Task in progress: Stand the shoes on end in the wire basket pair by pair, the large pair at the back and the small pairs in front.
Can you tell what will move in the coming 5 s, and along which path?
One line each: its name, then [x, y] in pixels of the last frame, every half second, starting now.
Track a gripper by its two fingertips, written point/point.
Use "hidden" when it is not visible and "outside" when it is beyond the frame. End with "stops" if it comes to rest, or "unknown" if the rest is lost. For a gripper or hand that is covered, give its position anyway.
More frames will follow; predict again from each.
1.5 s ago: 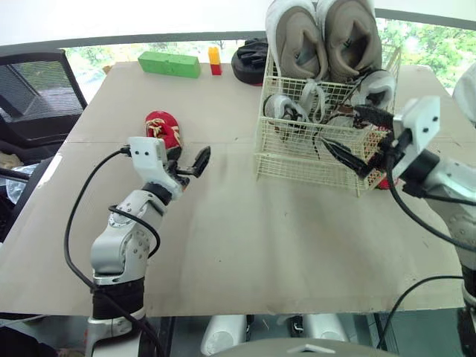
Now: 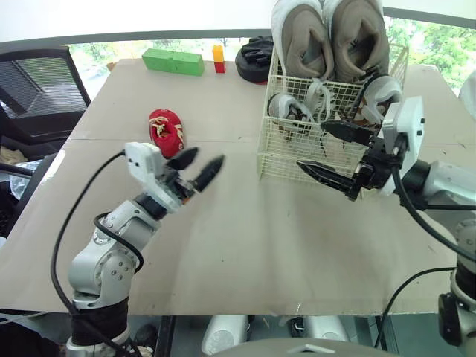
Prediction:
small red shoe: [167, 133] [167, 133] [177, 126] [231, 109] [279, 157] [293, 152] [273, 140] [269, 111] [281, 100] [286, 123] [286, 135]
left gripper: [198, 148]/[224, 155] [180, 145]/[195, 148] [172, 138]/[178, 139] [204, 128]/[209, 137] [238, 154]/[239, 169] [236, 130]/[246, 159] [246, 151]/[259, 163] [254, 124]/[263, 127] [263, 109]/[268, 114] [273, 116]/[272, 137] [269, 125]/[267, 158]
right gripper: [321, 126]/[297, 162] [319, 132]/[294, 170] [319, 129]/[296, 169] [316, 95]/[306, 144] [285, 107]/[288, 151] [303, 124]/[301, 146] [292, 121]/[285, 138] [294, 106]/[281, 126] [351, 132]/[323, 160] [389, 157]/[351, 190] [418, 150]/[379, 172]

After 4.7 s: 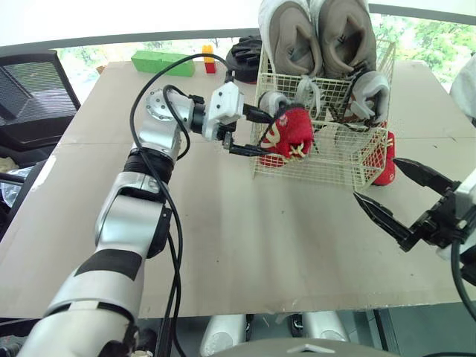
small red shoe: [286, 136] [285, 134] [296, 136] [299, 136] [295, 136] [294, 135] [294, 135] [295, 136] [297, 137] [304, 141] [307, 143]
small red shoe: [383, 158] [383, 158] [383, 158] [387, 158] [443, 122] [389, 98] [359, 135] [356, 144] [358, 142] [361, 148] [360, 150]
left gripper: [277, 121]/[273, 152] [263, 127]/[264, 162] [276, 163]/[285, 204] [279, 169]/[292, 211] [285, 166]/[295, 207] [279, 155]/[289, 191] [266, 156]/[279, 186] [263, 158]/[277, 187] [260, 159]/[276, 187] [250, 112]/[276, 136] [258, 133]/[278, 161]
right gripper: [393, 159]/[353, 193] [434, 144]/[397, 159] [396, 142]/[386, 148] [386, 143]/[385, 147] outside [396, 95]/[388, 98] [373, 144]/[367, 148] [340, 151]/[335, 154] [310, 141]/[306, 145] [309, 127]/[305, 133] [328, 123]/[324, 129]

